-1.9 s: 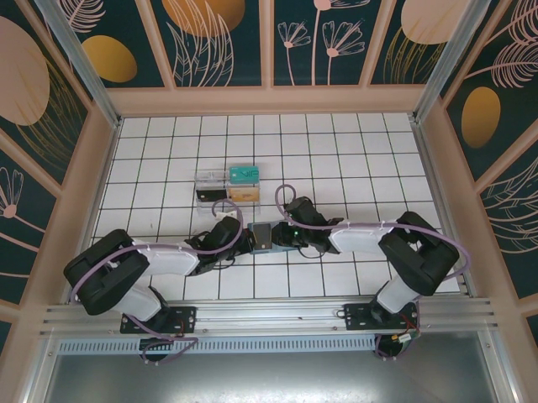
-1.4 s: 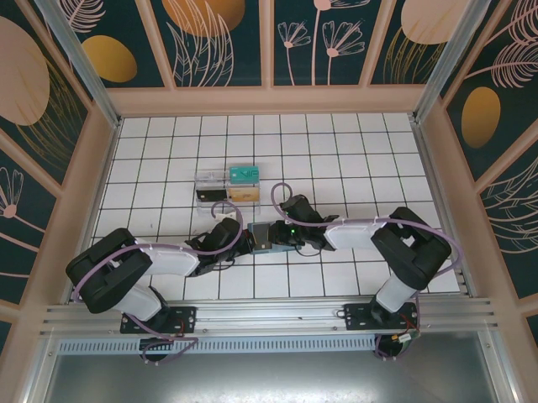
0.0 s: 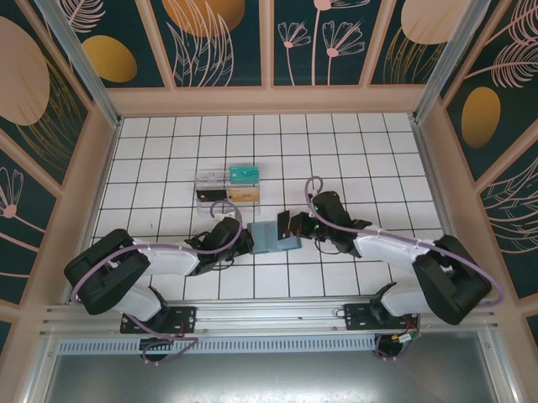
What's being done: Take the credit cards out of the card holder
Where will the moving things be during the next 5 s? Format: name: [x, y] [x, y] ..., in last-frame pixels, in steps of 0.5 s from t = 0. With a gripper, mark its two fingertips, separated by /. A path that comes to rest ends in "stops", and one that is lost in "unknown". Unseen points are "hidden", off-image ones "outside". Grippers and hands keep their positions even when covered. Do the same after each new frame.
black credit card: [284, 225] hidden hidden hidden hidden hidden hidden hidden [212, 196] stops
robot's left gripper: [251, 238]/[252, 238] [225, 217]/[246, 209] [183, 224]/[202, 212] [162, 234]/[180, 220] [160, 236]/[178, 221] [161, 236]/[178, 221] [161, 236]/[179, 221] [170, 233]/[190, 220] [215, 232]/[230, 225] [250, 238]/[260, 235] [252, 242]/[262, 239]
robot's right gripper: [290, 220]/[290, 220] [279, 198]/[279, 198] [235, 186]/[236, 185] [213, 185]/[213, 185] [215, 193]/[215, 192] [215, 187]/[215, 187] [215, 190]/[215, 181] [223, 181]/[226, 171] [276, 197]/[285, 191] [294, 227]/[302, 226] [292, 229]/[300, 228]

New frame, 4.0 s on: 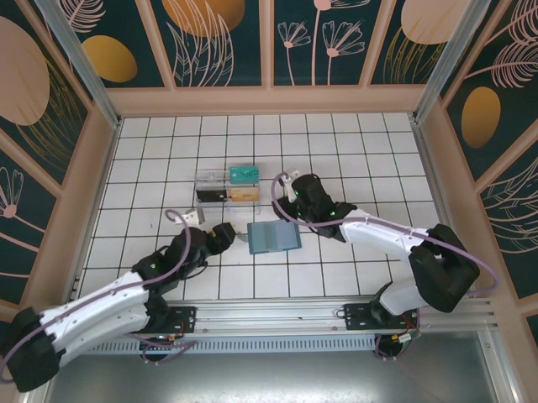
robot's left gripper: [215, 232]/[230, 225] [250, 238]/[260, 235] [252, 242]/[262, 239] [257, 242]/[270, 239] [263, 240]/[282, 236] [285, 233]/[297, 231] [277, 232]/[287, 230] [284, 236]/[293, 234] [264, 225]/[269, 224] [254, 235]/[255, 235] [254, 239]/[254, 239]
robot's right gripper: [276, 198]/[286, 192] [293, 227]/[302, 226] [292, 229]/[300, 228] [292, 230]/[299, 229] [290, 229]/[297, 229] [302, 224]/[310, 224] [303, 222]/[311, 222] [305, 217]/[313, 218] [292, 222]/[299, 222] [272, 227]/[276, 227] [269, 230]/[273, 230]

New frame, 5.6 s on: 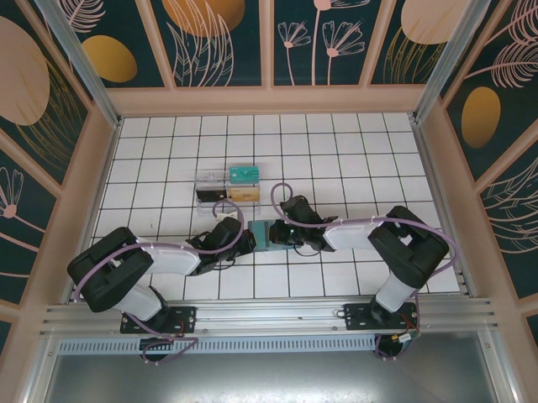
teal credit card: [262, 236] [266, 235] [267, 234] [275, 232] [293, 222] [262, 193] hidden hidden hidden hidden hidden
robot's left gripper: [254, 238]/[254, 238] [254, 238]/[254, 238] [254, 238]/[255, 238] [254, 238]/[255, 238] [253, 237]/[253, 237] [221, 220]/[242, 212] [196, 231]/[215, 222] [192, 236]/[212, 225] stops
robot's right gripper: [270, 231]/[271, 231] [277, 230]/[277, 230] [272, 230]/[276, 230] [281, 227]/[281, 227] [299, 218]/[299, 218] [271, 190]/[271, 190] [244, 170]/[244, 169] [246, 172]/[246, 172] [250, 168]/[250, 168] stops

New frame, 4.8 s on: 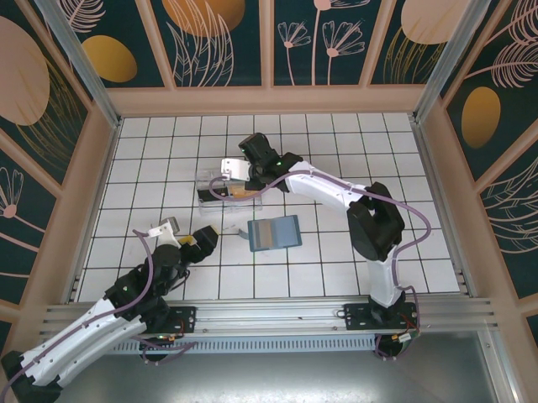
robot's left gripper: [191, 237]/[210, 227] [191, 237]/[210, 227] [190, 238]/[210, 227] [193, 239]/[214, 228] [216, 237]/[232, 230] [246, 234]/[256, 231] [253, 237]/[261, 234] [251, 239]/[259, 237] [253, 239]/[262, 237] [259, 237]/[275, 233] [280, 233]/[290, 230]
robot's right gripper: [247, 168]/[247, 168] [246, 169]/[246, 164] [247, 162]/[249, 145] [252, 157]/[263, 140] [278, 185]/[291, 180] [295, 223]/[305, 222] [293, 231]/[300, 230] stops

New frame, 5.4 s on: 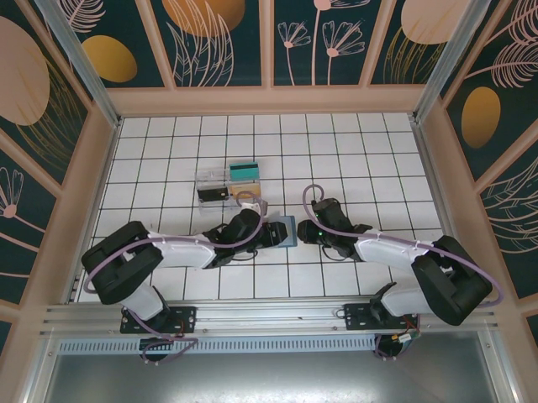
gold credit card: hidden hidden [261, 231] [261, 231] [261, 231] [261, 231] [263, 230] [267, 230] [268, 230] [266, 230] [287, 225]
robot's left gripper: [278, 231]/[287, 229] [278, 235]/[287, 233] [268, 226]/[275, 224] [251, 233]/[253, 232] [249, 237]/[251, 236] stops
robot's right gripper: [300, 225]/[306, 226] [300, 222]/[306, 223] [293, 223]/[298, 223] [271, 226]/[274, 226] [267, 229]/[271, 229] [266, 229]/[270, 229] [267, 229]/[269, 229] [273, 229]/[273, 229] [272, 228]/[275, 228] [272, 227]/[273, 227] [292, 225]/[293, 225]

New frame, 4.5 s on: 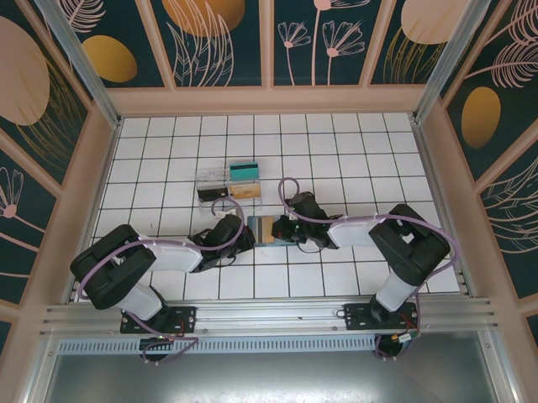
gold credit card: [266, 230] [287, 225] [284, 203] [250, 191] [242, 192] hidden hidden hidden hidden hidden hidden
robot's left gripper: [252, 236]/[253, 236] [251, 237]/[251, 237] [238, 228]/[253, 222] [205, 224]/[225, 215] [193, 232]/[211, 222] [190, 235]/[209, 225] stops
robot's right gripper: [273, 227]/[273, 227] [293, 225]/[293, 225] [296, 207]/[297, 207] [261, 187]/[262, 186] [248, 181]/[248, 180] [251, 188]/[251, 188] [251, 187]/[251, 187] [249, 189]/[248, 181] [248, 188]/[248, 178] [245, 192]/[245, 180] [248, 178]/[250, 167]

